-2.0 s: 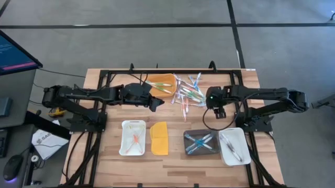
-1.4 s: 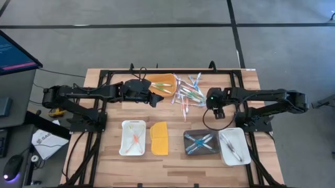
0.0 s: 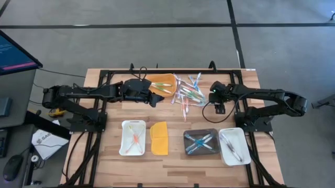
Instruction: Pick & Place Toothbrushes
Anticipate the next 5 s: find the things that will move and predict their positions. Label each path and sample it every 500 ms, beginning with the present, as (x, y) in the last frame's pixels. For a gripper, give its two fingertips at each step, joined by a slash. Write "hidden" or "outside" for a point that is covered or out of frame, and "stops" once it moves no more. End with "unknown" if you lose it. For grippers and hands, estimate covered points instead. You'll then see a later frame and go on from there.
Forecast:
robot's right gripper: (214, 105)/(215, 97) (214, 105)/(214, 97) (212, 101)/(213, 93) (200, 96)/(203, 90) (191, 93)/(195, 88) (185, 94)/(189, 89) (181, 92)/(186, 90) (177, 92)/(183, 92) (176, 89)/(182, 90) (176, 90)/(182, 91) (174, 92)/(180, 93)

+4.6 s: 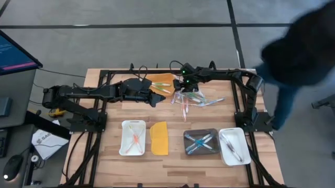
robot's left gripper: (164, 97)/(165, 98) (164, 97)/(166, 98) (164, 97)/(166, 98) (164, 97)/(166, 98) (164, 98)/(166, 99) (164, 98)/(166, 99) (164, 98)/(166, 99) (165, 97)/(166, 98) (155, 56)/(153, 58) (136, 19)/(133, 20) (162, 38)/(163, 45)
robot's right gripper: (175, 91)/(181, 92) (174, 91)/(181, 93) (175, 90)/(179, 91) (177, 90)/(177, 90) (179, 94)/(179, 94) (180, 86)/(180, 86) (182, 86)/(182, 86) (185, 85)/(185, 85) (186, 82)/(186, 82) (186, 85)/(186, 85) (189, 86)/(189, 86)

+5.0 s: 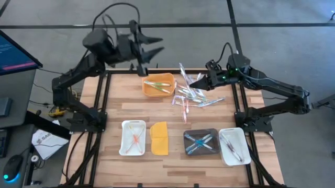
robot's left gripper: (163, 40)/(165, 47) (182, 64)/(181, 71) (188, 73)/(187, 82) (192, 74)/(190, 81) (191, 71)/(190, 77) (191, 72)/(190, 77) (191, 72)/(190, 76) (191, 73)/(191, 74) (191, 76)/(191, 77) (191, 81)/(191, 81) (192, 81)/(192, 81)
robot's right gripper: (190, 86)/(190, 86) (193, 84)/(193, 84) (193, 83)/(193, 83) (193, 82)/(193, 82) (193, 82)/(193, 82) (193, 82)/(193, 82) (193, 82)/(193, 82) (194, 79)/(194, 79) (197, 66)/(196, 67) (204, 51)/(201, 53) (206, 61)/(202, 61)

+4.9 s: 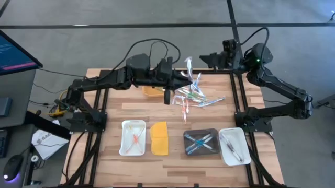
robot's left gripper: (192, 81)/(192, 81) (192, 84)/(192, 85) (195, 87)/(195, 87) (194, 88)/(194, 89) (189, 78)/(189, 78) (189, 80)/(189, 80) (189, 86)/(189, 86) (190, 86)/(190, 86) (190, 87)/(190, 87) (189, 87)/(190, 88) (181, 81)/(181, 85)
robot's right gripper: (203, 56)/(200, 57) (224, 59)/(218, 59) (220, 59)/(215, 58) (208, 71)/(202, 69) (201, 82)/(197, 78) (197, 87)/(194, 83) (194, 91)/(193, 87) (186, 99)/(185, 94) (186, 96)/(185, 92) (185, 92)/(185, 92) (189, 90)/(189, 90)

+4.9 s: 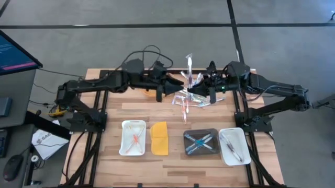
wrapped purple and white toothbrush: (190, 77) (203, 88) (222, 106) (234, 126) (241, 138) (242, 142) (234, 142) (227, 140) (227, 139) (235, 143) (232, 146)
robot's left gripper: (184, 84)/(184, 87) (173, 80)/(174, 84) (182, 94)/(184, 98) (191, 108)/(193, 112) (191, 106)/(193, 109) (191, 105)/(193, 108) (191, 105)/(193, 108) (192, 122)/(193, 126) (187, 138)/(185, 142) (191, 129)/(190, 133) (192, 122)/(193, 126)
robot's right gripper: (188, 91)/(187, 90) (203, 97)/(204, 97) (225, 114)/(226, 113) (237, 134)/(237, 133) (244, 145)/(245, 145) (246, 150)/(246, 149) (241, 152)/(241, 152) (228, 149)/(229, 149) (232, 150)/(233, 149) (242, 150)/(242, 150) (241, 152)/(242, 151)

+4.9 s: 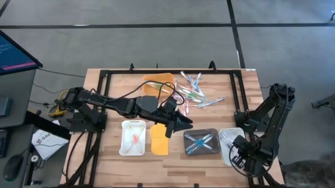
robot's left gripper: (192, 123)/(193, 127) (192, 122)/(193, 126) (192, 125)/(192, 129) (193, 121)/(193, 125) (193, 110)/(194, 113) (194, 93)/(195, 95) (186, 70)/(187, 71) (184, 69)/(183, 72) (186, 71)/(186, 74) (186, 65)/(188, 69) (177, 60)/(179, 63)
robot's right gripper: (241, 152)/(242, 151) (239, 154)/(240, 154) (237, 154)/(239, 152) (235, 152)/(239, 147) (228, 142)/(230, 137) (212, 131)/(214, 128) (196, 102)/(197, 102) (197, 69)/(196, 70) (201, 60)/(201, 62) (205, 60)/(204, 61) (199, 63)/(199, 64)

